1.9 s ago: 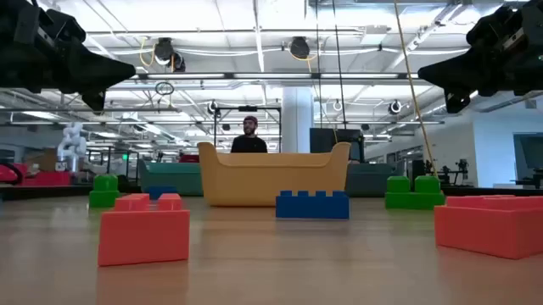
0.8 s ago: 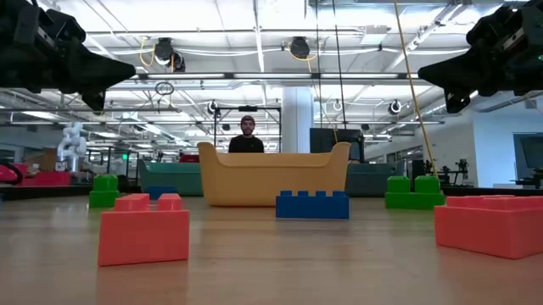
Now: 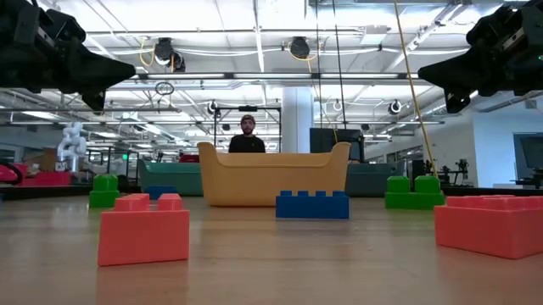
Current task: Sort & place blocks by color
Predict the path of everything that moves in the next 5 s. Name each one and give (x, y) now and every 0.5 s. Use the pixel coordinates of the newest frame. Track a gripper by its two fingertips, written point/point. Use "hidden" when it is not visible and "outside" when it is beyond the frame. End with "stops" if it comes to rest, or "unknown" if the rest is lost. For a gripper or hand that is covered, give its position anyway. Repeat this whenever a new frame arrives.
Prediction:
robot's left gripper: (136, 73)/(135, 71) (136, 73)/(135, 71) (136, 73)/(135, 71) (136, 73)/(135, 72) (136, 99)/(131, 82) (150, 111)/(152, 104) (166, 131)/(172, 128) (168, 141)/(161, 140) (186, 139)/(170, 144) (178, 174)/(157, 179) (173, 184)/(147, 190)
robot's right gripper: (421, 86)/(421, 86) (421, 86)/(421, 86) (421, 85)/(421, 85) (421, 85)/(421, 85) (417, 79)/(417, 79) (413, 61)/(413, 65) (413, 29)/(421, 34) (386, 79)/(394, 82) (384, 83)/(388, 92) (382, 71)/(386, 76) (382, 75)/(388, 79)

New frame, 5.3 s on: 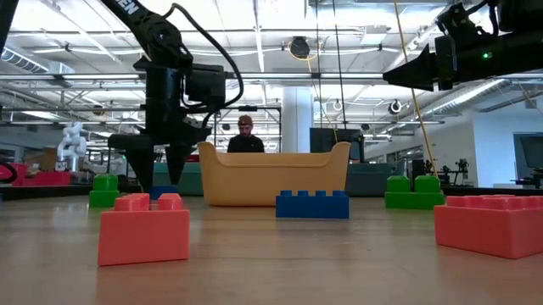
blue block: (161, 193) (161, 193) (160, 193) (173, 167) (195, 130) (191, 133) (183, 142) (186, 141) hidden hidden hidden
robot's left gripper: (175, 184)/(149, 192) (172, 193)/(145, 200) (161, 201)/(147, 205) (171, 166)/(162, 168) (199, 125)/(194, 127) (186, 140)/(185, 144) (183, 144)/(181, 147) (186, 143)/(184, 147) (180, 138)/(177, 144) (159, 111)/(142, 107) (111, 142)/(76, 143)

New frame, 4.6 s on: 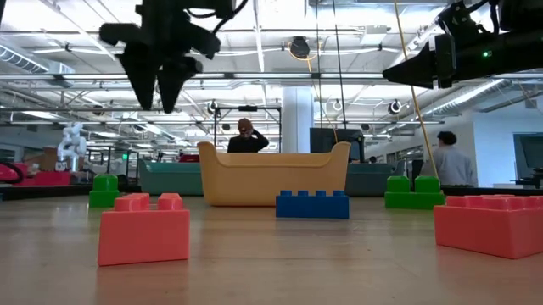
green block: (104, 191) (104, 191) (103, 191) (100, 186) (207, 92) hidden hidden hidden hidden hidden hidden
robot's left gripper: (163, 114)/(141, 112) (125, 145)/(91, 148) (118, 186)/(78, 192) (106, 190)/(85, 193) (207, 97)/(197, 97) (256, 105)/(256, 106) (283, 94)/(291, 92) (334, 26)/(342, 10) (319, 44)/(326, 30) (278, 46)/(282, 32) (254, 38)/(255, 19)
robot's right gripper: (382, 74)/(388, 78) (383, 78)/(388, 81) (383, 81)/(389, 85) (384, 83)/(389, 87) (384, 83)/(389, 86) (384, 83)/(389, 86) (387, 97)/(392, 101) (394, 119)/(406, 121) (418, 160)/(442, 160) (414, 179)/(442, 179) (429, 191)/(457, 186)

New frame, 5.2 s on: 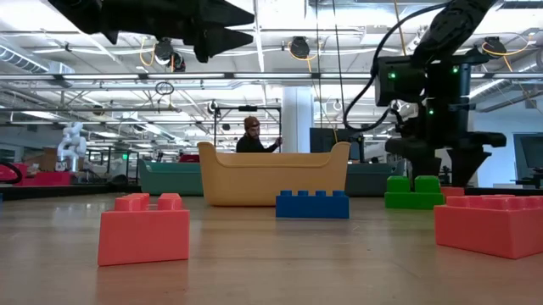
red-orange block: (445, 194) (404, 184) (389, 163) (379, 139) hidden hidden hidden hidden hidden hidden hidden
green block: (414, 193) (414, 193) (414, 193) (414, 193) (414, 193) (414, 193) (414, 193) (414, 193) (410, 186) (384, 145) (336, 82)
robot's left gripper: (253, 38)/(254, 19) (250, 53)/(252, 39) (250, 52)/(253, 38) (250, 47)/(254, 29) (251, 41)/(255, 25) (248, 44)/(255, 27) (250, 46)/(256, 27) (250, 44)/(256, 26) (248, 46)/(255, 31) (249, 48)/(256, 33) (248, 50)/(255, 36)
robot's right gripper: (435, 191)/(459, 186) (406, 183)/(413, 182) (366, 129)/(371, 128) (374, 139)/(385, 137) (350, 130)/(369, 138) (360, 127)/(365, 138) (402, 138)/(402, 146) (414, 183)/(411, 177) (417, 198)/(415, 194) (392, 146)/(389, 148) (332, 95)/(331, 98)

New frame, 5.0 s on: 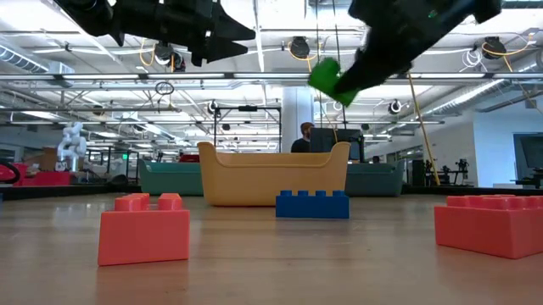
green block: (336, 82) (302, 115) (294, 163) hidden hidden hidden hidden hidden hidden hidden hidden
blue block: (0, 197) (0, 197) (0, 197) (0, 197) (0, 197) (0, 197) (0, 197) (11, 197) (68, 194) (124, 192) (147, 191)
robot's left gripper: (248, 50)/(255, 36) (245, 64)/(252, 53) (245, 65)/(253, 53) (250, 52)/(255, 37) (242, 52)/(241, 28) (162, 56)/(143, 44) (70, 122)/outside (40, 163)/outside (10, 202)/outside (69, 163)/(68, 163) (139, 119)/(136, 119)
robot's right gripper: (332, 95)/(331, 98) (298, 124)/(300, 128) (293, 117)/(303, 127) (290, 109)/(298, 120) (277, 79)/(280, 92) (276, 78)/(278, 87) (302, 51)/(301, 69) (310, 34)/(308, 54) (324, 52)/(320, 71) (354, 64)/(349, 87) (367, 90)/(363, 111)

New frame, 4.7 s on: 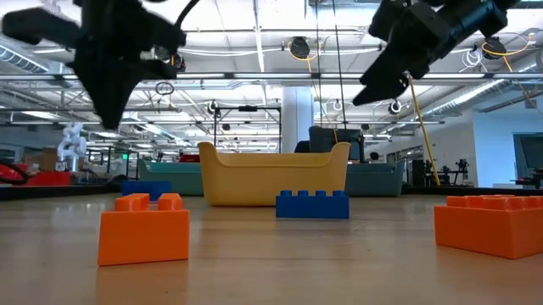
blue block: (147, 191) (147, 191) (147, 191) (150, 183) (158, 147) (164, 160) (168, 167) hidden hidden hidden hidden
robot's left gripper: (113, 128)/(113, 128) (144, 132)/(127, 131) (172, 175)/(140, 181) (145, 196)/(126, 198) (154, 147)/(147, 149) (172, 141)/(171, 144) (172, 140)/(171, 147) (193, 127)/(193, 133) (206, 117)/(210, 118) (210, 108)/(216, 104) (212, 99)/(216, 91)
robot's right gripper: (362, 84)/(357, 104) (368, 89)/(365, 111) (368, 89)/(366, 112) (378, 100)/(375, 121) (377, 100)/(375, 120) (371, 93)/(369, 115) (370, 95)/(368, 115) (384, 135)/(384, 146) (372, 147)/(382, 151) (350, 154)/(365, 156) (345, 149)/(362, 152)

